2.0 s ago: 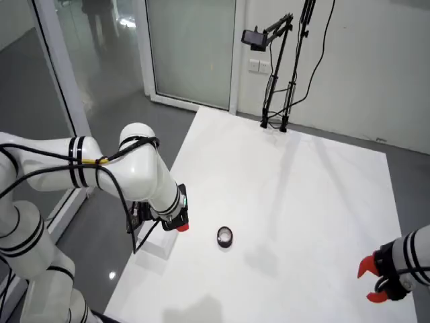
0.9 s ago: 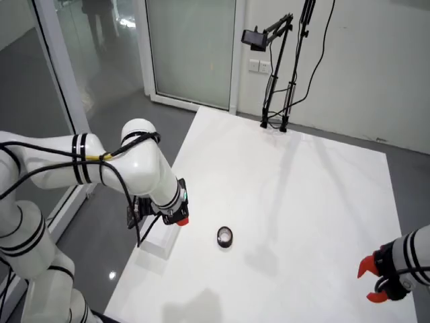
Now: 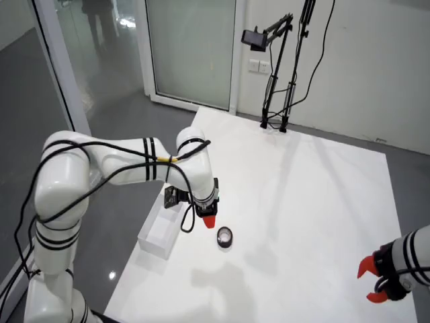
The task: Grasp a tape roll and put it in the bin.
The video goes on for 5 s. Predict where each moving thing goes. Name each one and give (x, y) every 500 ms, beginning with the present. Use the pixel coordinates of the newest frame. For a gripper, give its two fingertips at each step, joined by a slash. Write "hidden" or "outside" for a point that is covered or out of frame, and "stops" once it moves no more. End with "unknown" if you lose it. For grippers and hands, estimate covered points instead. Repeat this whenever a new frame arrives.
black tape roll: (225, 237) (225, 237) (225, 237) (225, 237) (225, 237) (225, 237) (225, 237) (225, 237) (225, 235) (225, 231) (226, 227)
gripper: (211, 198)/(211, 224) (218, 194)/(216, 219) (226, 191)/(224, 214) (228, 199)/(225, 221) (229, 206)/(225, 228) (230, 212)/(226, 234) (231, 217)/(228, 239) (232, 222)/(230, 237) (230, 230)/(229, 231) (230, 231)/(230, 232) (230, 225)/(230, 225)

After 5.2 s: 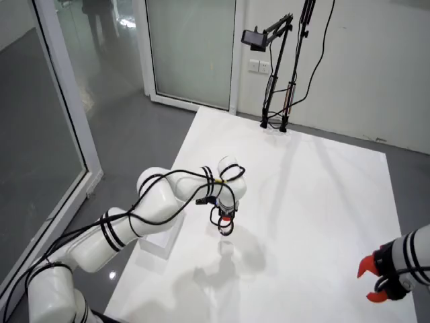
black tape roll: (226, 225) (210, 209) (178, 199) (163, 205) (160, 215) (160, 220) (160, 223) stops
gripper: (229, 219)/(229, 219) (212, 200)/(212, 201) (178, 189)/(178, 189) (163, 196)/(163, 196) (162, 207)/(162, 208) (162, 202)/(164, 214) (166, 210)/(166, 210) (176, 201)/(176, 201) (189, 195)/(189, 195) (216, 207)/(216, 207) (237, 231)/(237, 231)

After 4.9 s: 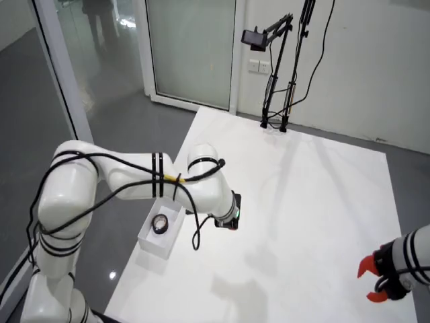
gripper: (235, 226)/(235, 227) (240, 246)/(239, 246) (229, 255)/(229, 255) (220, 241)/(220, 241) (216, 228)/(216, 228) (218, 236)/(218, 237) (218, 238)/(218, 239) (216, 229)/(216, 229) (217, 231)/(217, 231) (218, 237)/(218, 238) (217, 233)/(217, 234)

